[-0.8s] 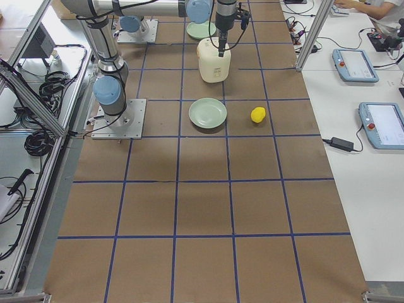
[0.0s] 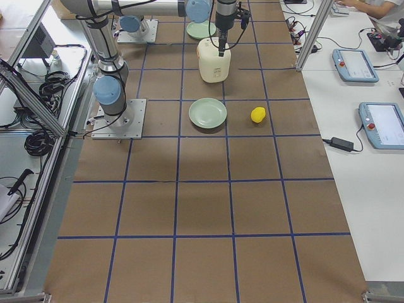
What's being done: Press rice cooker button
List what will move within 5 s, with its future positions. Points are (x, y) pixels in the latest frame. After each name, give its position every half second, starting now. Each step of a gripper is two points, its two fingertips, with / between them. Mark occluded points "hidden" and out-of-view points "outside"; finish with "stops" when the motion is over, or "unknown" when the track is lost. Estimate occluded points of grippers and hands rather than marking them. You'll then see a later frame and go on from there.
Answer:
black robot gripper: (220, 56)/(222, 56) (220, 56)/(222, 56) (220, 56)/(222, 56) (218, 50)/(221, 50) (217, 45)/(220, 45) (217, 44)/(219, 44) (218, 48)/(220, 48) (218, 50)/(221, 50) (219, 51)/(222, 51) stops

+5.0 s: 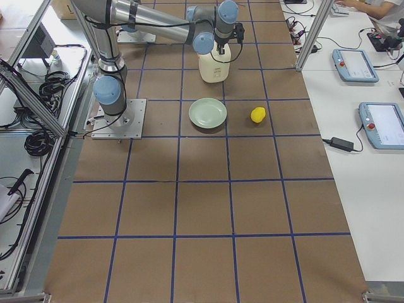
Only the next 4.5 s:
cream rice cooker lid: (213, 47) (213, 47) (213, 47) (213, 47) (212, 38) (211, 29) (211, 26) stops
black robot gripper: (220, 54)/(223, 54) (220, 56)/(223, 56) (220, 57)/(223, 57) (220, 57)/(223, 57) (220, 51)/(223, 51) (220, 45)/(222, 45) (220, 43)/(223, 43) (221, 42)/(224, 42) (219, 45)/(221, 45) (217, 48)/(220, 48)

